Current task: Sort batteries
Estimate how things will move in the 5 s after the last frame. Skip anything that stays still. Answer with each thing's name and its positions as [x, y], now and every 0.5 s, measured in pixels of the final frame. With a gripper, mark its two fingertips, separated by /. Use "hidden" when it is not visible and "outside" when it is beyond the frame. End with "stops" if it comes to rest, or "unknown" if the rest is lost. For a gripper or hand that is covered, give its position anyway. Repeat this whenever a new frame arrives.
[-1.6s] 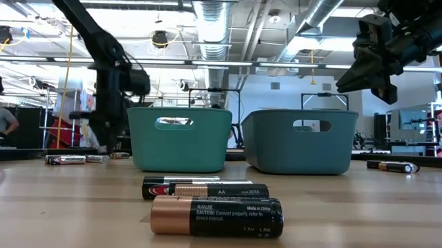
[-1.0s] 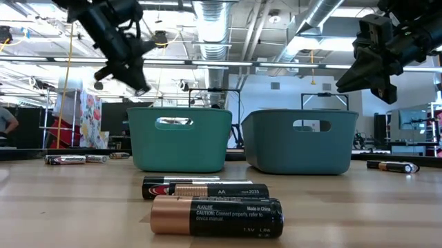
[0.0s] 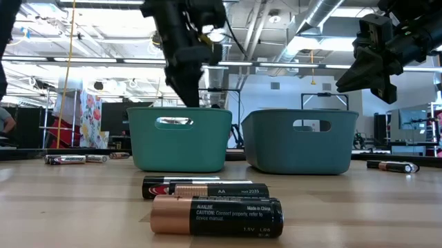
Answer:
robot's left gripper: [196, 115]/[197, 114] [191, 153]/[192, 153] [194, 159]/[196, 159] [190, 152]/[193, 153] [191, 129]/[194, 129] [178, 76]/[183, 75] [124, 110]/[130, 110] [114, 132]/[120, 132] [116, 147]/[121, 147] stops

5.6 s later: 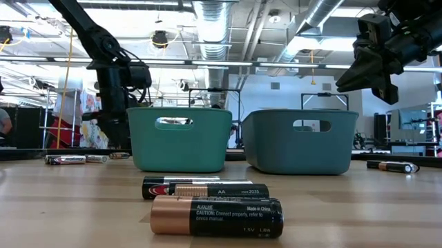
silver and black battery: [119, 156] [119, 156] [119, 156] [118, 156] [117, 156] [135, 134] [174, 96] hidden hidden hidden hidden
robot's left gripper: [117, 147]/[123, 147] [115, 148]/[120, 148] [114, 148]/[119, 148] [113, 161]/[119, 161] [112, 163]/[116, 164] [125, 136]/[128, 136] [174, 92]/[176, 91] [201, 114]/[202, 113] [192, 158]/[194, 158] [191, 161]/[199, 161] [206, 134]/[215, 132]
robot's right gripper: [336, 84]/[338, 89] [336, 84]/[338, 89] [336, 84]/[338, 89] [336, 84]/[338, 89] [336, 84]/[338, 89] [336, 84]/[338, 90] [337, 84]/[338, 90] [337, 84]/[338, 90] [337, 86]/[339, 91] [345, 95]/[346, 100] [344, 95]/[346, 100]

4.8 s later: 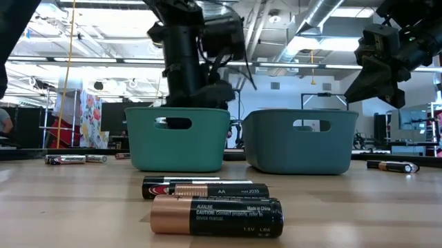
copper and black battery: [124, 156] [124, 156] [124, 156] [124, 156] [124, 156] [123, 156] hidden [207, 74] hidden hidden hidden
robot's left gripper: [193, 154]/[203, 155] [194, 110]/[200, 111] [151, 119]/[157, 121] [122, 135]/[131, 136] [118, 157]/[125, 158] [113, 164]/[115, 165] [121, 137]/[122, 137] [182, 85]/[184, 84] [272, 79]/[274, 78] [293, 139]/[296, 138] [288, 147]/[299, 145]
robot's right gripper: [345, 95]/[346, 100] [344, 94]/[346, 99] [336, 84]/[338, 90] [336, 84]/[338, 90] [336, 84]/[339, 90] [334, 89]/[337, 95] [334, 100]/[337, 105] [334, 104]/[337, 109] [335, 103]/[338, 108] [339, 100]/[342, 105] [345, 98]/[347, 103]

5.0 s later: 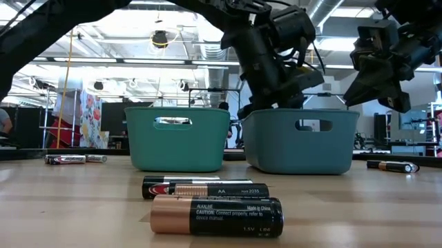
silver and black battery: [95, 158] [95, 158] [95, 158] [95, 158] [95, 158] [95, 158] [95, 158] [119, 134] [149, 103] [180, 85] hidden
robot's left gripper: [288, 147]/[299, 145] [268, 102]/[276, 98] [187, 56]/[189, 52] [124, 81]/[122, 78] [103, 132]/[99, 132] [108, 155]/[100, 155] [98, 168]/[95, 169] [104, 153]/[103, 153] [141, 96]/[141, 95] [196, 84]/[198, 82] [191, 139]/[194, 139]

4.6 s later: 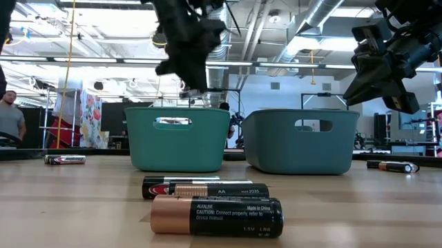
silver and black battery: [61, 159] [61, 159] [61, 159] [61, 159] [61, 159] [61, 159] [61, 159] [63, 159] [63, 159] [58, 160] [66, 148]
robot's left gripper: [202, 97]/[204, 96] [190, 145]/[192, 144] [187, 144]/[197, 144] [194, 107]/[203, 104] [120, 90]/[125, 89] [65, 137]/[69, 137] [58, 152]/[61, 153] [67, 153]/[71, 153] [71, 153]/[75, 152] [57, 165]/[61, 166] [52, 166]/[53, 166]

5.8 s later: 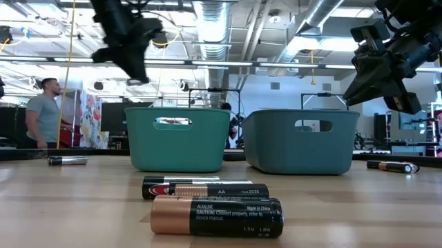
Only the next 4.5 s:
silver and black battery: [137, 82] [182, 99] hidden hidden hidden hidden hidden hidden hidden hidden
robot's left gripper: [145, 84]/[147, 83] [193, 116]/[196, 115] [189, 159]/[192, 159] [184, 159]/[196, 159] [178, 96]/[188, 93] [103, 84]/[110, 84] [79, 130]/[85, 130] [73, 151]/[78, 154] [70, 160]/[74, 163] [71, 160]/[76, 163]

